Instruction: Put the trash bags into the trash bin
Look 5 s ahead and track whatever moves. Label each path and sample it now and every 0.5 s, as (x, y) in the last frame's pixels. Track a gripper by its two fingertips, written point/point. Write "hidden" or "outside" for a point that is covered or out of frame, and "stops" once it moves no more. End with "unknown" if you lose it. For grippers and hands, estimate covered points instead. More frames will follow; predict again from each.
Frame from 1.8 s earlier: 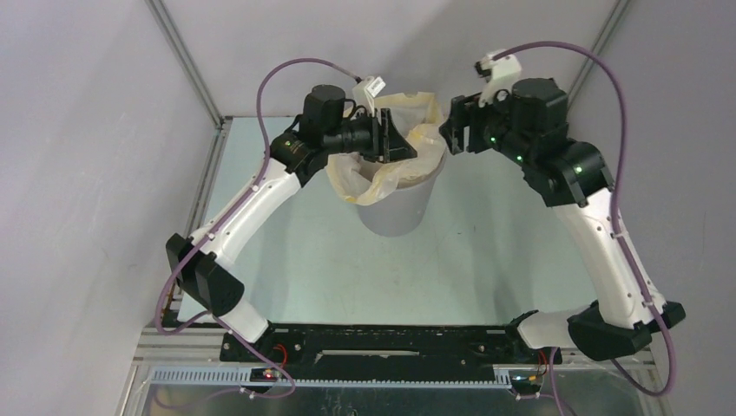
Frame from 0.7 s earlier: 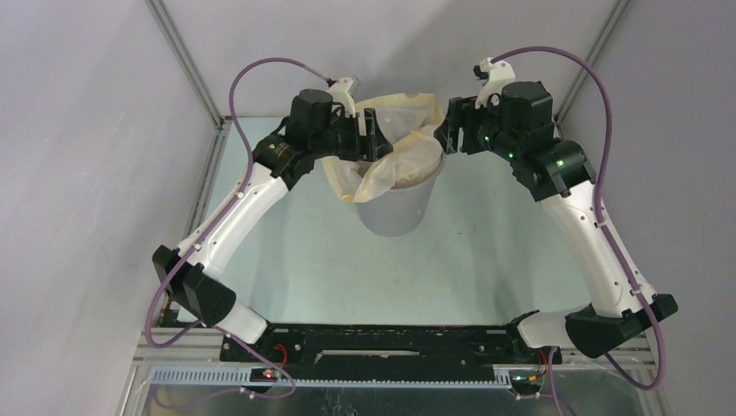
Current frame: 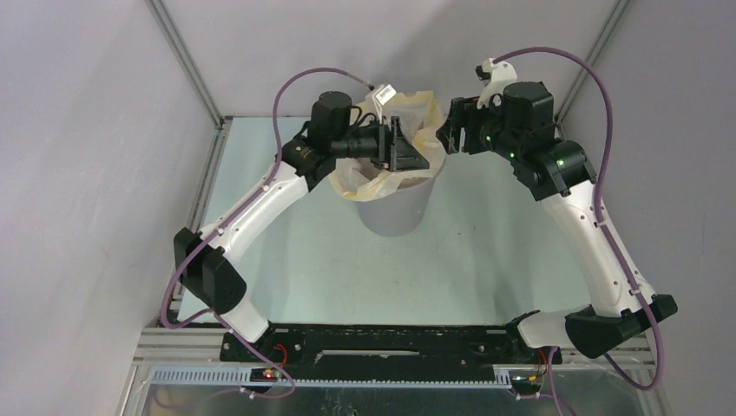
robot's left gripper: (419, 162)/(429, 164) (433, 179)/(443, 183) (445, 194)/(455, 201) (425, 179)/(437, 191) (380, 142)/(398, 145) (425, 165)/(439, 168) (439, 171)/(456, 182) (419, 161)/(447, 177) (358, 137)/(392, 145) (309, 142)/(340, 137) (301, 157)/(328, 147)
robot's right gripper: (438, 132)/(464, 127) (440, 132)/(467, 128) (432, 127)/(465, 124) (448, 121)/(483, 122) (427, 121)/(463, 119) (457, 118)/(494, 122) (455, 123)/(488, 126) (435, 132)/(467, 130) (429, 126)/(462, 121) (391, 126)/(425, 112) (412, 124)/(439, 113)

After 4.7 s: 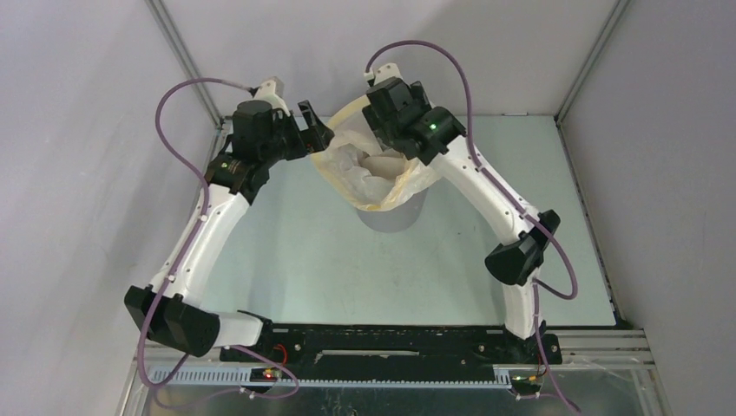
robot's left gripper: (302, 140)/(331, 132) (306, 160)/(331, 151) (309, 155)/(329, 147) (303, 165)/(319, 154) (322, 154)/(328, 149) (328, 142)/(328, 142) (339, 119)/(339, 119) (330, 143)/(330, 143) (329, 163)/(329, 163) (322, 159)/(322, 159) (313, 151)/(313, 151)
robot's right gripper: (394, 131)/(423, 117) (425, 121)/(441, 115) (439, 121)/(439, 121) (415, 126)/(415, 126) (409, 153)/(409, 153) (411, 146)/(411, 146) (440, 126)/(441, 126) (448, 152)/(454, 152) (444, 165)/(455, 165) (446, 165)/(449, 165) (459, 151)/(461, 151)

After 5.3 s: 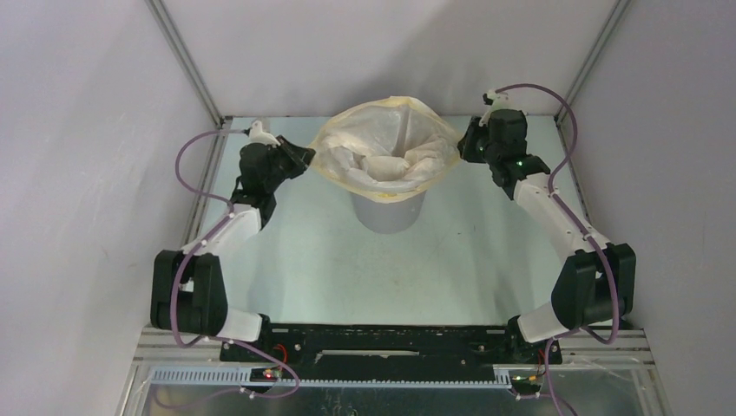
translucent trash bag with yellow rim: (385, 149) (385, 147) (373, 186) (378, 193) (376, 199) (375, 198) (375, 203) stops
grey trash bin: (388, 178) (385, 179) (373, 217) (375, 225) stops
robot's left gripper: (312, 151)/(312, 151) (338, 136)/(344, 133) (353, 161)/(356, 158) (327, 164)/(334, 160) (318, 177)/(318, 177) (313, 177)/(313, 177) (317, 183)/(317, 183) (318, 193)/(318, 193) (294, 194)/(308, 185) (298, 212)/(311, 205) (310, 227)/(321, 220)
robot's right gripper: (459, 144)/(463, 144) (434, 150)/(437, 149) (416, 177)/(420, 175) (436, 173)/(461, 168) (408, 159)/(427, 146) (404, 141)/(404, 141) (415, 138)/(415, 138) (416, 159)/(417, 159) (446, 153)/(466, 152) (453, 204)/(471, 204) (432, 213)/(448, 212)

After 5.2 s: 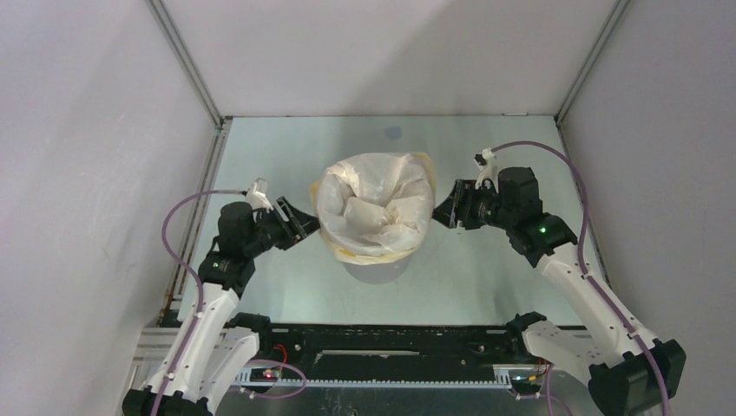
robot's left gripper: (312, 228)/(323, 221) (319, 239)/(324, 236) (313, 241)/(324, 235) (318, 254)/(331, 244) (342, 267)/(346, 252) (349, 264)/(347, 248) (350, 265)/(349, 254) (348, 270)/(349, 259) (339, 272)/(343, 260) (301, 250)/(316, 236) (295, 213)/(309, 199)
robot's right gripper: (431, 213)/(447, 212) (432, 230)/(444, 230) (435, 233)/(448, 233) (423, 258)/(443, 257) (398, 271)/(410, 281) (397, 251)/(403, 265) (397, 249)/(404, 266) (399, 261)/(409, 278) (415, 254)/(425, 272) (442, 222)/(459, 237) (442, 191)/(453, 197)

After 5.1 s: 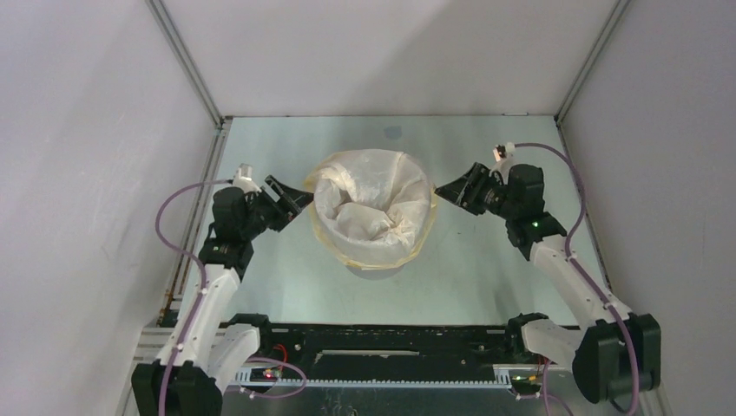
robot's left gripper: (300, 208)/(313, 195) (300, 202)/(310, 190) (308, 194)/(310, 192) (314, 197)/(314, 197) (315, 203)/(316, 201) (312, 199)/(313, 198) (312, 201)/(312, 201) (316, 203)/(316, 203) (317, 202)/(317, 202) (313, 199)/(315, 196) (310, 203)/(315, 197)
robot's right gripper: (437, 190)/(446, 195) (431, 195)/(432, 195) (426, 205)/(426, 205) (427, 209)/(427, 209) (447, 184)/(455, 185) (397, 175)/(397, 175) (379, 213)/(379, 213) (378, 226)/(378, 226) (382, 237)/(382, 237) (382, 245)/(382, 245) (386, 251)/(386, 251)

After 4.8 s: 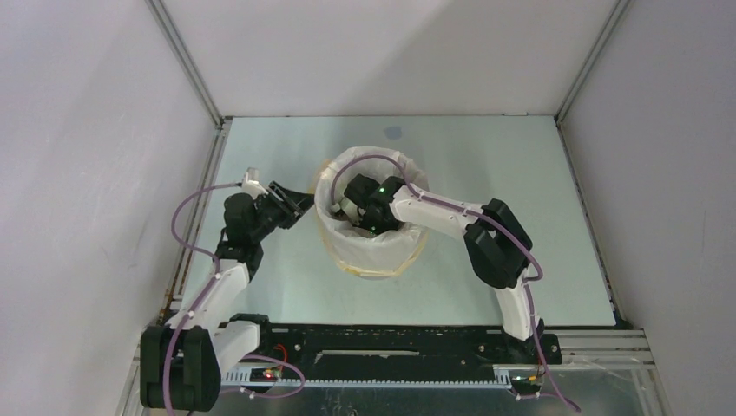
translucent trash bag with yellow rim: (371, 211) (368, 207) (366, 199) (369, 193) (369, 193) (371, 194) (369, 196) (367, 197) (368, 196) stops
grey trash bin: (371, 216) (370, 213) (369, 206) (371, 200) stops
robot's left gripper: (311, 203)/(317, 196) (306, 204)/(312, 197) (303, 207)/(311, 198) (282, 166)/(292, 154) (307, 140)/(315, 130) (333, 158)/(341, 152) (321, 174)/(332, 167) (291, 187)/(304, 172) (281, 179)/(293, 162) (280, 176)/(291, 161) (297, 180)/(309, 168)
robot's right gripper: (384, 249)/(384, 249) (386, 252)/(386, 252) (386, 244)/(386, 244) (388, 241)/(388, 241) (387, 242)/(387, 242) (386, 242)/(386, 242) (386, 242)/(386, 242) (386, 242)/(386, 242) (385, 241)/(385, 241) (380, 221)/(380, 221) (379, 211)/(379, 211)

